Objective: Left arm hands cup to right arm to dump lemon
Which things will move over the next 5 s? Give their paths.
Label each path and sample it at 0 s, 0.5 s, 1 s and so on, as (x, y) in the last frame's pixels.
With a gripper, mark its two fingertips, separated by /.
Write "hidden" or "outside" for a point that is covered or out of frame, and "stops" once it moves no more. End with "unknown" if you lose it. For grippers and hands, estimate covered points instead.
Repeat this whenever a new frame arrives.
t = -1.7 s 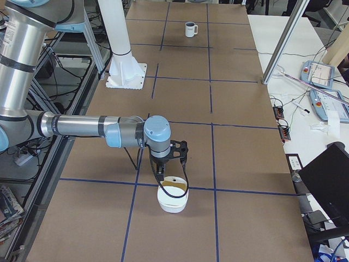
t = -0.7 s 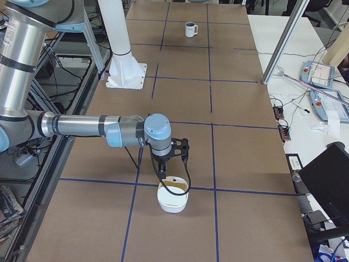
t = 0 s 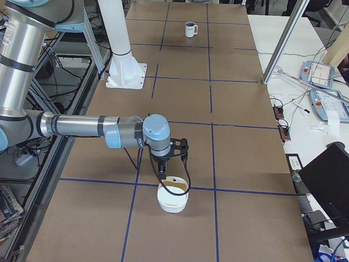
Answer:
white mug: (191, 29) (191, 29) (191, 29) (191, 29) (192, 30) (193, 33) (193, 43) (193, 53) (195, 59) (198, 62) (201, 65)
robot's left gripper: outside/(192, 3) (194, 4)/(192, 8) (194, 13)/(193, 16) (192, 21)/(190, 25) (192, 25)/(190, 29) (193, 29)/(193, 29) (194, 43)/(194, 43) (192, 53)/(192, 54) (197, 57)/(197, 57) (200, 61)/(201, 61) (200, 61)/(200, 61)
robot's right gripper: (164, 157)/(164, 176) (164, 157)/(164, 175) (164, 154)/(165, 172) (164, 152)/(165, 170) (162, 150)/(163, 168) (163, 144)/(166, 162) (175, 124)/(177, 141) (189, 99)/(190, 114) (190, 79)/(192, 93) (186, 64)/(189, 76) (182, 60)/(188, 69)

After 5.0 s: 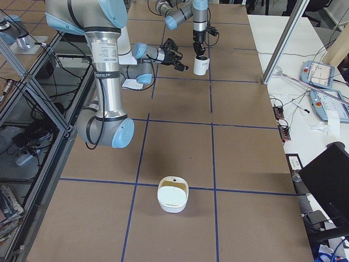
white mug: (201, 65) (198, 65) (194, 64) (191, 63) (189, 63) (188, 63) (189, 71) (190, 82) (187, 98) (190, 110) (192, 122)
yellow lemon: hidden hidden hidden hidden hidden hidden hidden hidden (185, 100) (187, 111) (189, 124)
robot's left gripper: (199, 61)/(200, 61) (196, 61)/(196, 62) (194, 59)/(194, 60) (189, 58)/(189, 58) (187, 57)/(187, 57) (185, 55)/(186, 56) (186, 43)/(188, 44) (189, 40)/(192, 42) (192, 36)/(196, 37) stops
robot's right gripper: (182, 60)/(188, 69) (183, 59)/(189, 66) (184, 59)/(190, 66) (184, 59)/(191, 65) (185, 59)/(191, 65) (186, 63)/(191, 69) (187, 68)/(192, 73) (190, 82)/(193, 90) (188, 94)/(189, 107) (187, 106)/(188, 120) (193, 117)/(193, 132)

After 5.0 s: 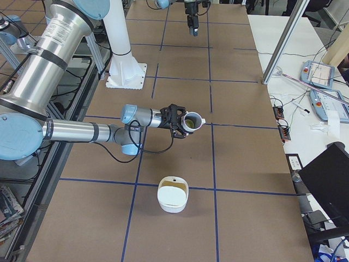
white mug: (193, 122) (189, 134) (185, 146) (183, 154) (183, 159) (184, 163) (184, 159) (185, 155) (194, 141) (214, 119) (221, 102)
robot's right gripper: (193, 117)/(193, 133) (192, 129)/(188, 145) (192, 134)/(183, 146) (186, 151)/(176, 158) (186, 160)/(176, 160) (192, 164)/(183, 157) (188, 169)/(179, 157) (190, 162)/(180, 150) (201, 148)/(191, 138) (224, 121)/(212, 114) (232, 96)/(219, 99)

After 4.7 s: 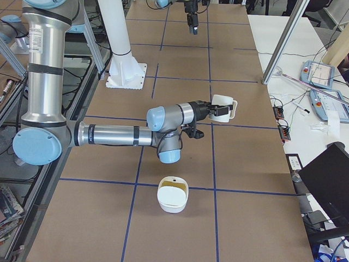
white mug: (222, 109) (220, 95) (217, 82) (212, 70) (198, 61) (196, 60) (194, 60) (192, 59) (191, 58) (193, 55) (199, 46)
robot's left gripper: (193, 34)/(197, 35) (194, 34)/(198, 35) (195, 35)/(198, 36) (198, 36)/(203, 38) (197, 37)/(202, 39) (193, 40)/(198, 43) (191, 45)/(196, 48) (189, 48)/(193, 51) (189, 51)/(190, 52) (190, 51)/(190, 51) (194, 43)/(194, 43)
robot's right gripper: (231, 108)/(218, 105) (229, 89)/(218, 97) (221, 74)/(214, 89) (209, 66)/(208, 80) (196, 61)/(196, 70) (192, 61)/(194, 68) (192, 60)/(194, 66) (192, 60)/(194, 65) (191, 59)/(192, 64) (189, 60)/(191, 65) (189, 66)/(191, 70)

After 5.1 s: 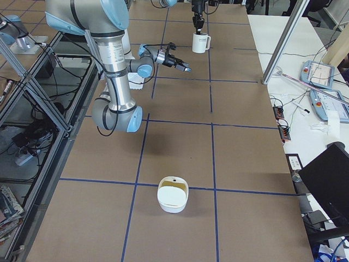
white mug: (201, 43) (200, 36) (199, 28) (194, 28) (190, 29) stops
robot's left gripper: (198, 37)/(199, 38) (201, 27)/(201, 27) (199, 22)/(199, 22) (194, 25)/(194, 25) (192, 23)/(191, 24) (199, 7)/(198, 11) outside/(196, 2) outside/(193, 1) stops
robot's right gripper: (189, 67)/(191, 71) (194, 69)/(197, 75) (200, 78)/(203, 87) (200, 86)/(203, 98) (199, 91)/(202, 104) (190, 117)/(194, 131) (175, 137)/(177, 154) (165, 147)/(165, 165) (163, 149)/(162, 167) (161, 152)/(160, 170) (162, 152)/(160, 170)

